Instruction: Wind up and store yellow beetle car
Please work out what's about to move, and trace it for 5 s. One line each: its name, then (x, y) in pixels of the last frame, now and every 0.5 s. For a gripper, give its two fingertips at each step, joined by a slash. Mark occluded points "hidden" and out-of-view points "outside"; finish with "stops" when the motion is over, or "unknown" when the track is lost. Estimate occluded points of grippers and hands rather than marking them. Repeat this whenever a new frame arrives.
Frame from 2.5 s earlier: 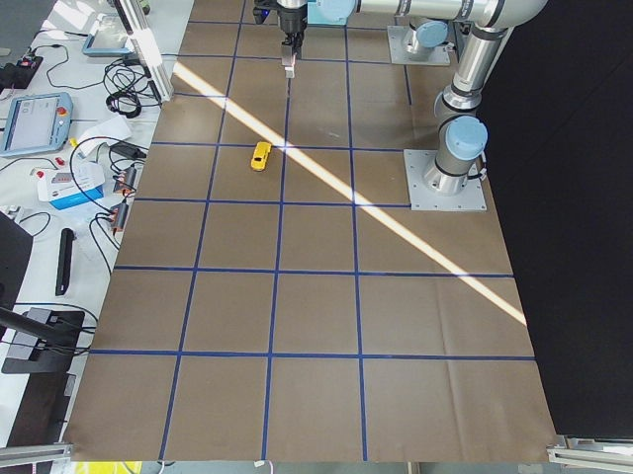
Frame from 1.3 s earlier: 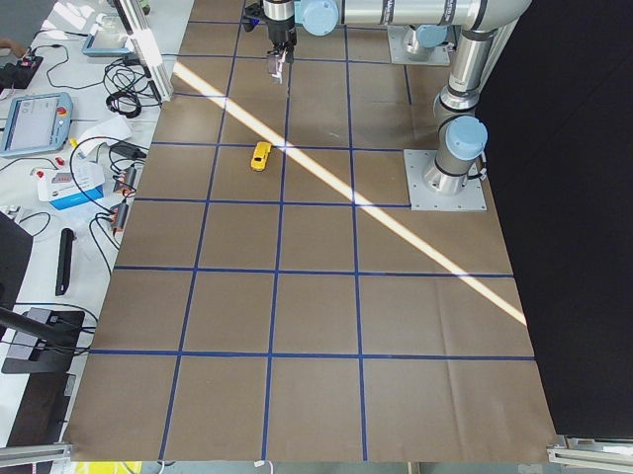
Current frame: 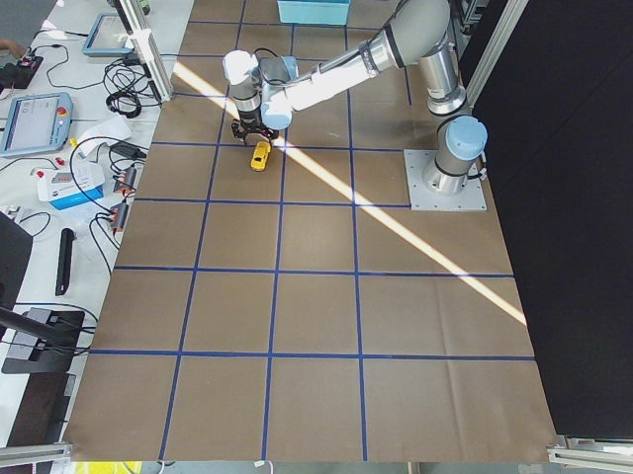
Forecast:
yellow beetle toy car: (261, 156) (261, 156) (258, 157) (257, 156) (256, 156) (256, 155) (257, 157) (257, 158) (257, 161) (256, 165) (256, 168)
robot gripper: (270, 145)/(245, 144) (267, 152)/(247, 151) (265, 155)/(249, 154) (264, 155)/(249, 154) (263, 155)/(249, 154) (263, 154)/(248, 153) (264, 156)/(249, 155) (264, 157)/(249, 156) (264, 159)/(249, 159) (263, 163)/(248, 163) (263, 167)/(248, 167)

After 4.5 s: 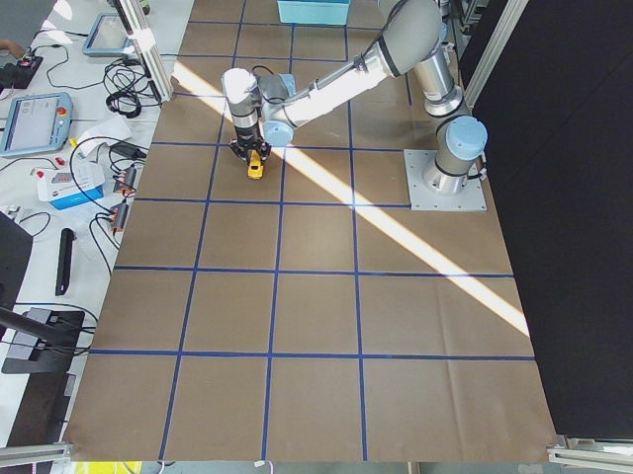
yellow beetle toy car: (256, 165) (256, 169) (255, 172) (255, 176) (254, 178) (254, 179) (254, 181) (254, 182) (254, 183) (255, 181) (256, 177)
robot gripper: (263, 163)/(248, 163) (263, 167)/(248, 167) (262, 171)/(248, 171) (262, 175)/(247, 175) (262, 176)/(247, 176) (262, 177)/(247, 177) (262, 179)/(247, 179) (262, 180)/(246, 181) (262, 181)/(246, 182) (265, 175)/(244, 177) (269, 167)/(241, 170)

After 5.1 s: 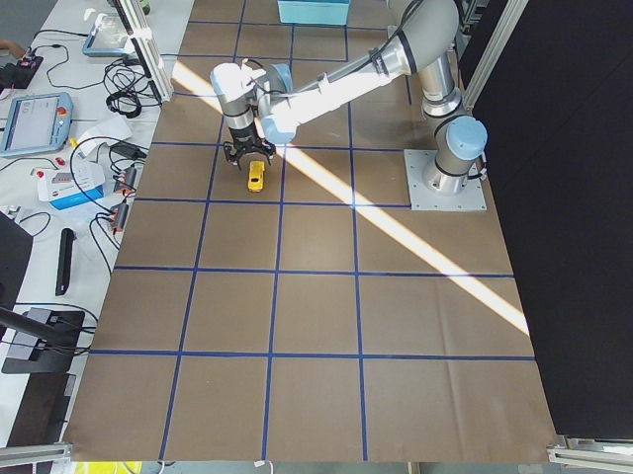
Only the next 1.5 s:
yellow beetle toy car: (256, 176) (257, 160) (259, 144) (261, 125)
robot gripper: (270, 165)/(240, 169) (277, 128)/(257, 126) (284, 91)/(274, 83) (285, 76)/(282, 67)

